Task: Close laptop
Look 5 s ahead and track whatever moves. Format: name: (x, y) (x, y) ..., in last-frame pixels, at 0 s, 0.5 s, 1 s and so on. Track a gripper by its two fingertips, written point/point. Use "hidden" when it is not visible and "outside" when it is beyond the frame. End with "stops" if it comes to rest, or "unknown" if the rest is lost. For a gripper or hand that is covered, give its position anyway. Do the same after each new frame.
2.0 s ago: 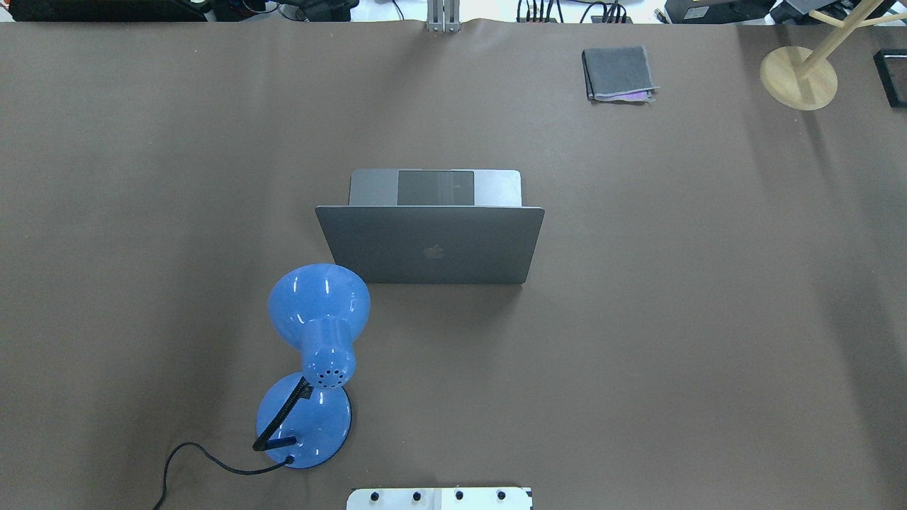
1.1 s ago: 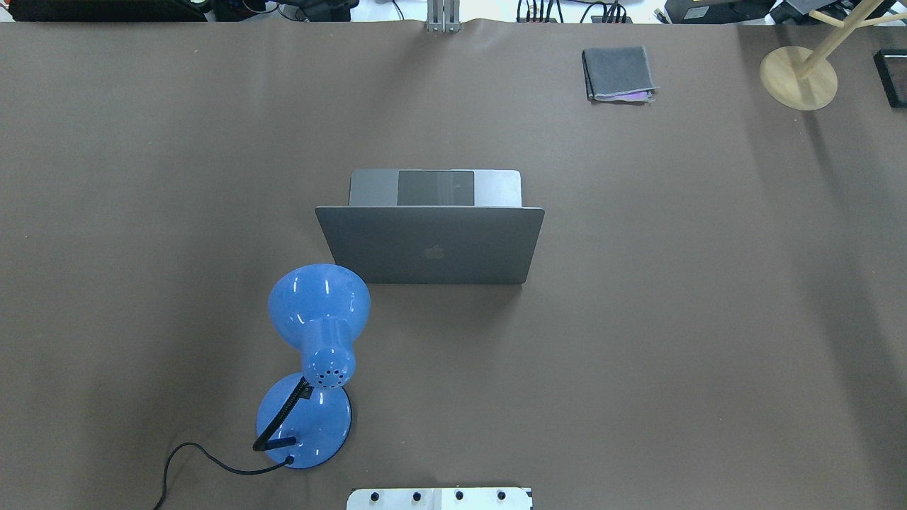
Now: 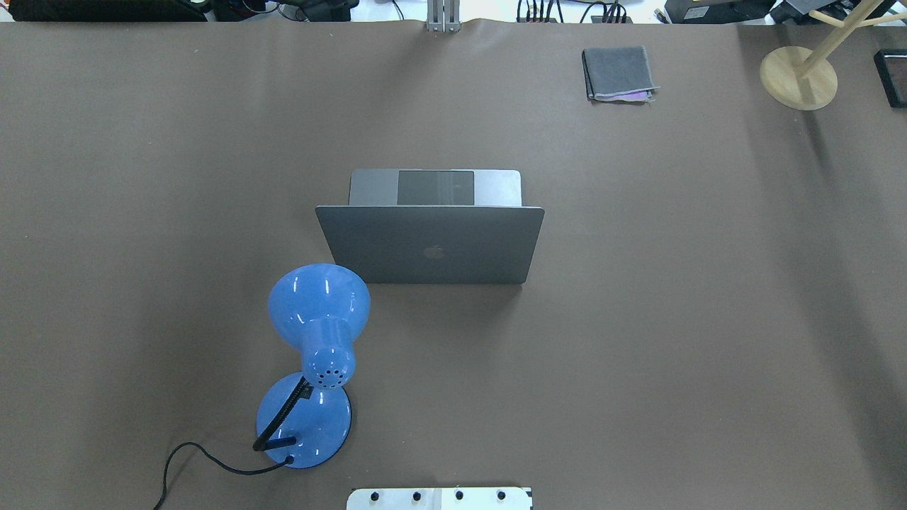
robot's left gripper: outside outside outside (92, 153)/(92, 153) (199, 183)/(199, 183) (258, 197)/(258, 197) (311, 218)/(311, 218) (327, 235)/(327, 235) (337, 233)/(337, 233) (343, 229)/(343, 229) (351, 216)/(351, 216)
robot's right gripper: outside outside outside (878, 250)/(878, 250) (798, 274)/(798, 274) (679, 273)/(679, 273) (608, 301)/(608, 301) (566, 293)/(566, 293) (539, 272)/(539, 272) (521, 245)/(521, 245) (521, 215)/(521, 215)

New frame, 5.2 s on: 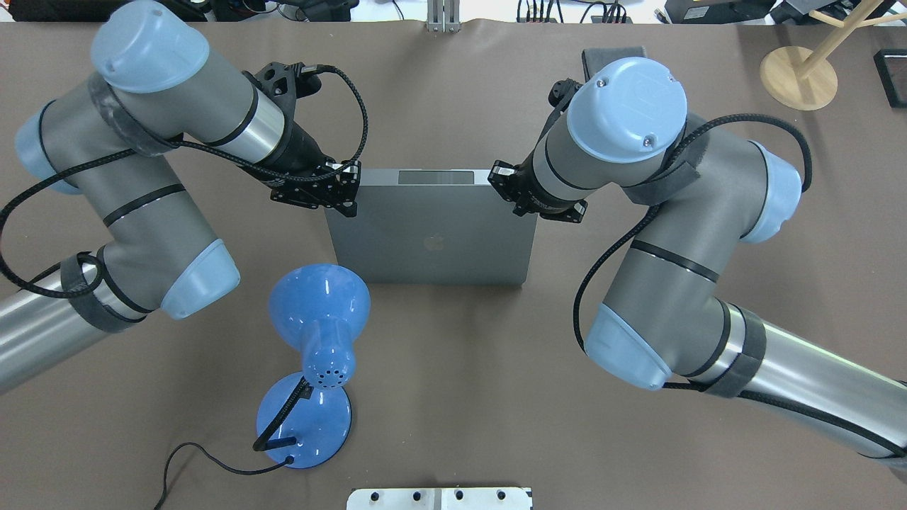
robot's left gripper: (356, 204)/(356, 204) (354, 182)/(354, 182) (361, 165)/(361, 165) (361, 155)/(361, 155) (359, 157)/(359, 157) (360, 166)/(360, 166) (359, 176)/(359, 176) (363, 174)/(363, 174) (361, 157)/(365, 157) (270, 152)/(312, 155) (81, 120)/(145, 139)
robot's right gripper: (516, 201)/(516, 201) (500, 176)/(500, 176) (496, 166)/(496, 166) (494, 164)/(494, 164) (488, 162)/(488, 162) (490, 165)/(490, 165) (491, 172)/(491, 172) (492, 170)/(492, 170) (541, 136)/(541, 136) (638, 123)/(659, 130) (795, 172)/(858, 174)

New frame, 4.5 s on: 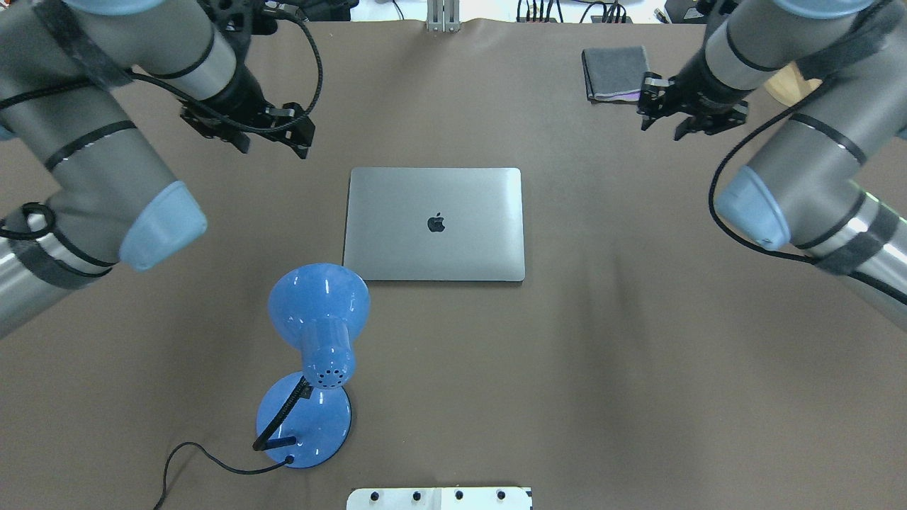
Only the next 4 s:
robot's left gripper: (260, 150)/(306, 154) (69, 118)/(134, 139) outside outside outside outside outside stops
robot's right gripper: (645, 125)/(668, 132) (806, 175)/(871, 176) outside outside outside outside outside outside outside

